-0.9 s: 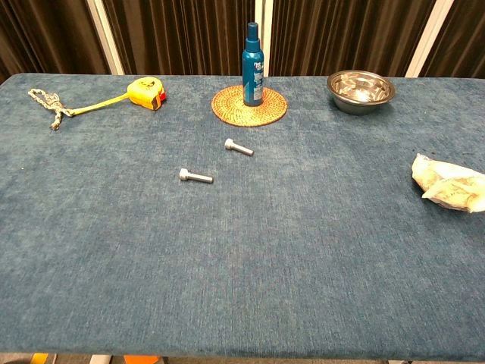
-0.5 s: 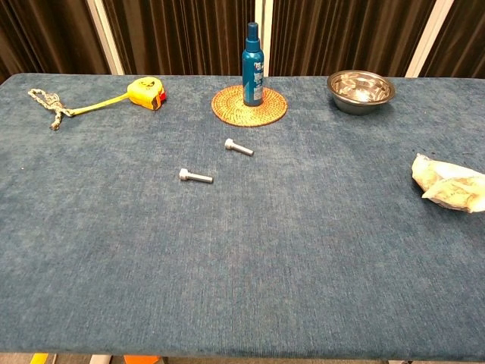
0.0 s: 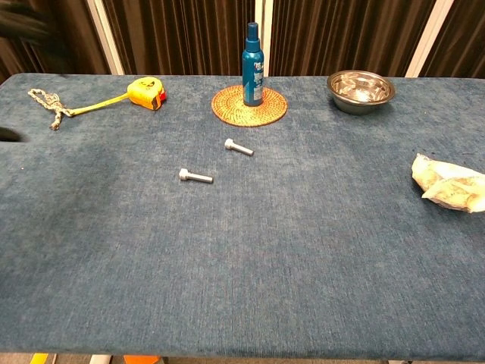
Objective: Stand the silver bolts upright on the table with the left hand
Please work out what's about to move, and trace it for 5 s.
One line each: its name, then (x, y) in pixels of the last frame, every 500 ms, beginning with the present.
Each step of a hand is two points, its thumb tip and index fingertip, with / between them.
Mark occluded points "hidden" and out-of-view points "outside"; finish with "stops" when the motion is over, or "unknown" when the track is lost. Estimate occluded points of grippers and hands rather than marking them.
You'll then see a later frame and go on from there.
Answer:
silver bolt: (196, 177) (196, 177) (196, 177) (196, 176) (201, 173) (201, 168) (194, 161) (189, 159) stops
left robot hand: (24, 139)/(66, 70) (171, 188)/(196, 153) (195, 186)/(209, 164) (206, 185)/(211, 172) (212, 180)/(213, 170) (210, 168)/(211, 160) (196, 157)/(198, 150) (188, 157)/(192, 149) (195, 152)/(210, 122) (224, 138)/(235, 120) (243, 148)/(248, 134)

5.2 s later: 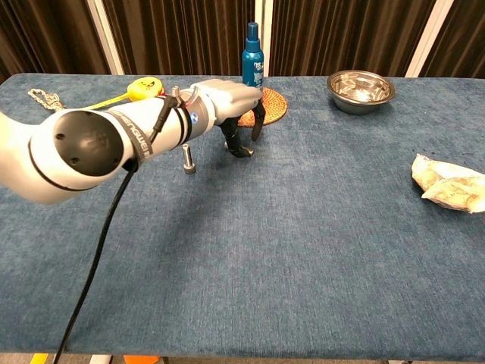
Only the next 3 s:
silver bolt: (238, 147) (239, 148) (241, 146) (237, 139) (236, 140) stops
left robot hand: (251, 152)/(254, 140) (249, 158)/(251, 149) (254, 151)/(253, 144) (247, 137)/(248, 130) (240, 135)/(242, 128) (221, 121)/(230, 103) (155, 72)/(171, 27)

